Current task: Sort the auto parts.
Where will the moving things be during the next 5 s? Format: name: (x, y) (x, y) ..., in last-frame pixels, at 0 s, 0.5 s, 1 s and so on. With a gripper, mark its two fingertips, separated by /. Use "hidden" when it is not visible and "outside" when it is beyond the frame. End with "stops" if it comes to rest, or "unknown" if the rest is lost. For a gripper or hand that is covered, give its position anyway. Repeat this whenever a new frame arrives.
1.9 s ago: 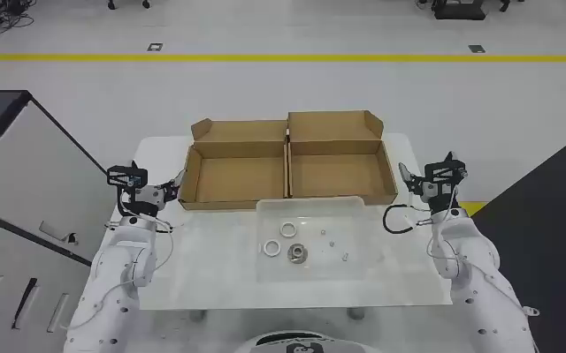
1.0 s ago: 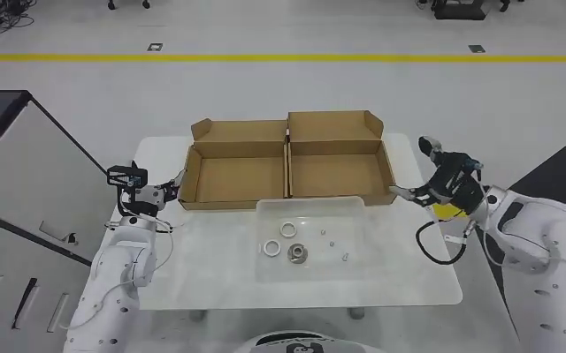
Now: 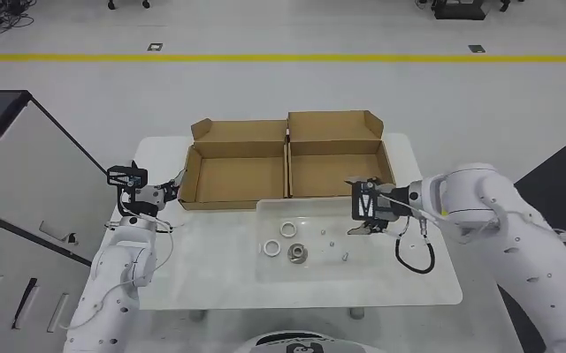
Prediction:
long silver bolt: (345, 257) (345, 257) (345, 257) (345, 257) (345, 257) (345, 257) (345, 257) (345, 257) (345, 258) (341, 256) (342, 241)
robot's right gripper: (350, 236)/(351, 178) (349, 254)/(344, 198) (349, 261)/(342, 207) (350, 258)/(344, 203) (350, 261)/(344, 208) (350, 260)/(344, 220) (346, 260)/(343, 235) (347, 261)/(344, 237) (348, 263)/(347, 241) (345, 252)/(345, 251) (343, 233)/(343, 232)

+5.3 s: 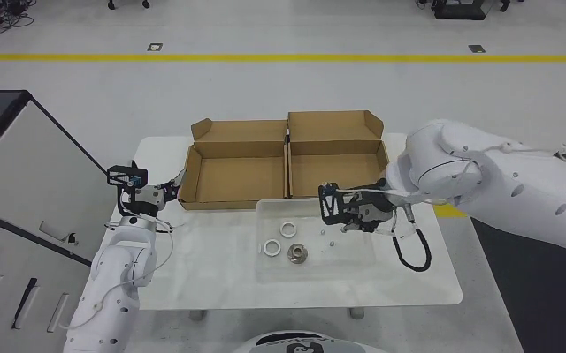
long silver bolt: (343, 230) (343, 232) (322, 214) (325, 185) (359, 164) (385, 148) (401, 139) (397, 142) (380, 153) (383, 152) (390, 153)
robot's right gripper: (347, 223)/(347, 222) (347, 224)/(347, 224) (326, 205)/(326, 204) (325, 182)/(324, 181) (362, 154)/(361, 154) (369, 150)/(367, 150) (411, 138)/(410, 138) (363, 155)/(361, 155) (405, 146)/(404, 146) (351, 160)/(350, 160) (389, 154)/(388, 154)

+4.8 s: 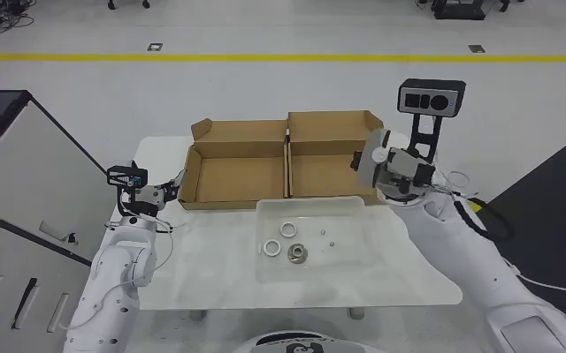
long silver bolt: (381, 154) (402, 150) (374, 128) (350, 129) (338, 132) (341, 150) (349, 165) (357, 176) (358, 177) (359, 177) hidden
robot's right gripper: (370, 157)/(369, 157) (389, 154)/(388, 154) (368, 133)/(367, 133) (351, 130)/(351, 130) (341, 128)/(341, 128) (345, 148)/(345, 148) (358, 164)/(358, 164) (361, 176)/(361, 176) (349, 181)/(372, 167) (335, 158)/(368, 134) (329, 189)/(356, 151)

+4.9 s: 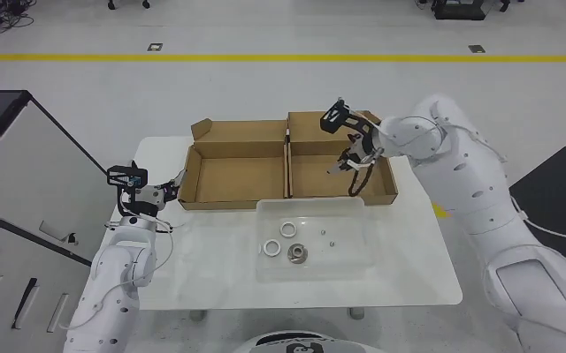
short silver bolt: (332, 244) (332, 244) (332, 244) hidden hidden (332, 244) (333, 240) (335, 234) (337, 227) (340, 216) (343, 202)
robot's right gripper: (328, 175)/(358, 141) (326, 232)/(347, 188) (328, 241)/(347, 196) (329, 255)/(343, 207) (332, 254)/(340, 227) (333, 254)/(340, 234) (334, 249)/(338, 238) (335, 241)/(335, 240) (338, 226)/(338, 225) (343, 215)/(343, 215) (334, 218)/(334, 217)

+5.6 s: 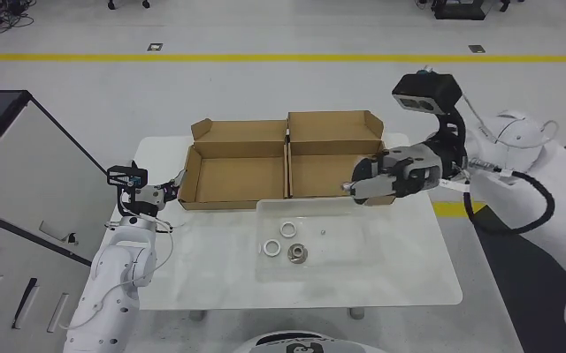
short silver bolt: (347, 186) (380, 177) (414, 168) (448, 165) (458, 164) (379, 165) (414, 168) (429, 168) (429, 165) (391, 139) (371, 134)
robot's right gripper: (345, 189)/(344, 189) (423, 184)/(421, 184) (443, 178)/(441, 178) (368, 187)/(366, 187) (462, 168)/(460, 169) (358, 170)/(357, 170) (405, 179)/(403, 179) (420, 179)/(418, 179) (420, 179)/(418, 179) (381, 146)/(380, 146) (374, 140)/(374, 140)

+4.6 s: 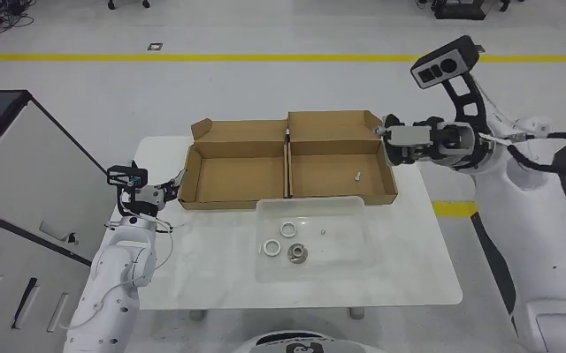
short silver bolt: (378, 131) (370, 135) (363, 154) (353, 169) (345, 181) (345, 184) (344, 184) hidden hidden hidden (344, 184)
robot's right gripper: (376, 141)/(376, 141) (373, 140)/(373, 140) (368, 158)/(368, 158) (354, 171)/(355, 171) (349, 182)/(349, 182) (348, 185)/(351, 184) (330, 169)/(355, 161) (324, 159)/(349, 147) (327, 211)/(345, 193) (328, 240)/(342, 220) (323, 246)/(336, 226)

